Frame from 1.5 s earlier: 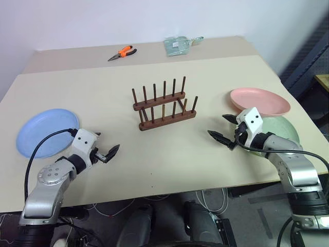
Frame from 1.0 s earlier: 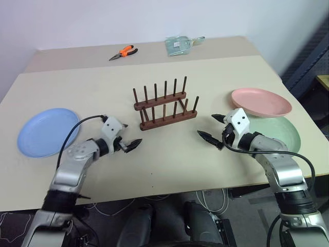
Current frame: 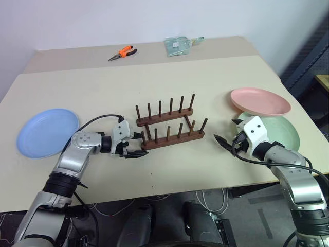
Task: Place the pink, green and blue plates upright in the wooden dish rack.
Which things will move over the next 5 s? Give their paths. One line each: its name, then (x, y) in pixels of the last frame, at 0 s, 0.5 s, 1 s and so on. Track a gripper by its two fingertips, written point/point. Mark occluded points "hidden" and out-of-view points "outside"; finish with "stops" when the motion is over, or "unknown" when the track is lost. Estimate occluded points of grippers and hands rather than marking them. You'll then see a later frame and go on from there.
wooden dish rack: (171, 124) (171, 117) (171, 111) (171, 107) stops
pink plate: (261, 102) (261, 102) (261, 102) (261, 103) (255, 95) (223, 54) (205, 60) (203, 73) (200, 86) (200, 89) (200, 89)
green plate: (269, 135) (269, 135) (269, 135) (269, 135) (269, 135) (270, 135) (272, 135) (272, 135) (272, 135) (277, 61) (209, 36)
left gripper: (144, 135)/(149, 152) (146, 133)/(151, 145) (148, 131)/(153, 138) (154, 133)/(159, 138) (172, 132)/(177, 138) (161, 134)/(166, 138) (159, 134)/(164, 139) (161, 136)/(166, 141) (164, 137)/(168, 142) (156, 130)/(161, 135) (144, 122)/(149, 126)
right gripper: (213, 134)/(231, 120) (208, 132)/(222, 120) (203, 130)/(213, 121) (222, 123)/(232, 110) (256, 108)/(258, 103) (215, 78)/(219, 75) (207, 91)/(213, 87) (221, 116)/(230, 110) (234, 141)/(247, 133) (250, 76)/(264, 72) (211, 19)/(217, 20)

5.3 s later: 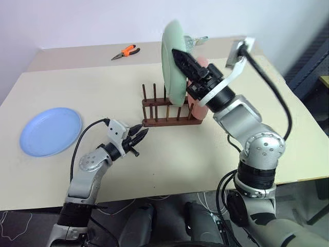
pink plate: (200, 89) (197, 88) (196, 87) (196, 87) (196, 87) (196, 87) (195, 87) (193, 86) (193, 86) (194, 85) (195, 84)
green plate: (174, 63) (172, 82) (172, 90) (172, 90) (172, 90) (172, 90) (170, 89) (168, 89) (168, 89) (170, 88) (171, 87)
blue plate: (52, 132) (48, 133) (47, 134) (47, 134) (64, 110) (97, 75) (118, 58) (116, 51) (127, 55) (142, 77) (147, 86)
left gripper: (143, 125)/(149, 129) (144, 128)/(150, 132) (105, 118)/(121, 120) (51, 127)/(61, 130) (42, 117)/(45, 120) (65, 80)/(68, 83) (59, 55)/(70, 52) (39, 80)/(63, 73) (84, 125)/(105, 128) (100, 126)/(119, 131) (106, 126)/(125, 132)
right gripper: (172, 50)/(176, 49) (165, 52)/(170, 52) (155, 70)/(167, 49) (139, 106)/(148, 71) (133, 119)/(136, 85) (131, 110)/(132, 83) (125, 97)/(122, 85) (119, 81)/(121, 76) (122, 69)/(129, 67) (135, 77)/(141, 76) (127, 72)/(144, 65)

